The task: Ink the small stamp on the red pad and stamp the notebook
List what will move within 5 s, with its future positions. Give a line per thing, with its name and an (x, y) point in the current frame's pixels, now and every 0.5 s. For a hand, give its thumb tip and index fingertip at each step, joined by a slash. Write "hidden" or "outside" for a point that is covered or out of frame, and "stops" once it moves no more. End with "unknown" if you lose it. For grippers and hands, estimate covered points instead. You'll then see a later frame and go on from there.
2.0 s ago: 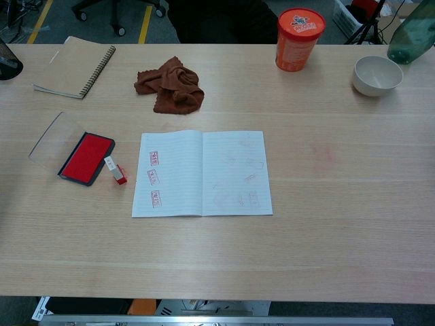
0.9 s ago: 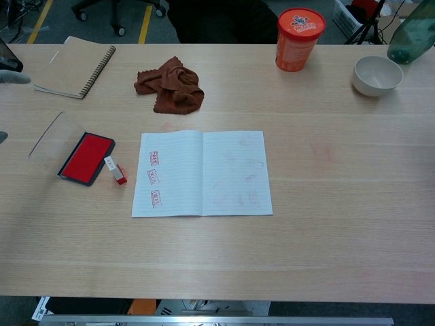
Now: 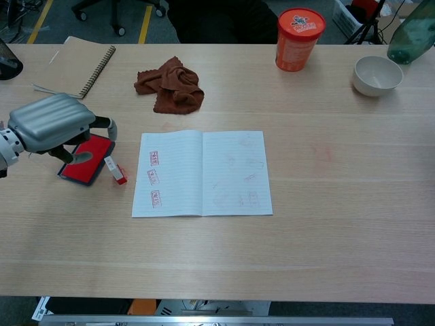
small white and red stamp: (116, 170) (116, 170) (116, 170) (116, 170) (115, 171) (115, 171) (113, 172) (113, 169) (110, 158) (96, 147) (93, 144)
robot hand: (90, 155)/(112, 139) (95, 167)/(116, 153) (102, 172)/(122, 159) (103, 173)/(119, 163) (103, 173)/(117, 165) (105, 174)/(117, 168) (107, 173)/(116, 169) (106, 170)/(116, 167) (102, 158)/(112, 156) (89, 147)/(99, 144) (86, 144)/(95, 141)

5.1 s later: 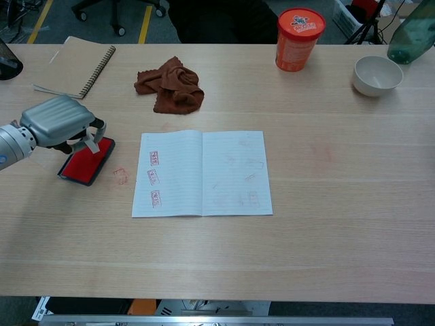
small white and red stamp: (92, 144) (90, 143) (92, 142) (105, 145) (134, 162) (159, 188) (172, 192) (177, 189) (178, 192) stops
robot hand: (86, 144)/(95, 141) (84, 143)/(93, 141) (86, 142)/(95, 140) (98, 145)/(108, 142) (125, 161)/(136, 158) (151, 185)/(161, 183) (165, 189)/(175, 188) (171, 188)/(181, 186) (171, 192)/(181, 190) stops

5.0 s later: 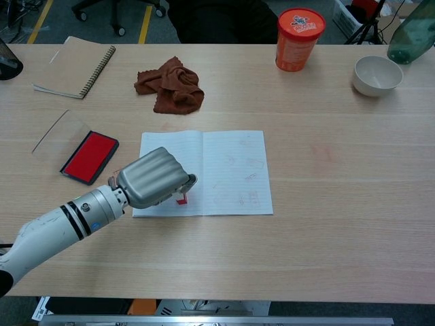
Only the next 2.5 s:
small white and red stamp: (179, 192) (154, 182) (119, 175) (98, 185) stops
robot hand: (172, 194)/(182, 191) (146, 180)/(156, 177) (109, 174)/(120, 171) (90, 185)/(101, 180) (86, 185)/(106, 174) (66, 157)/(92, 129)

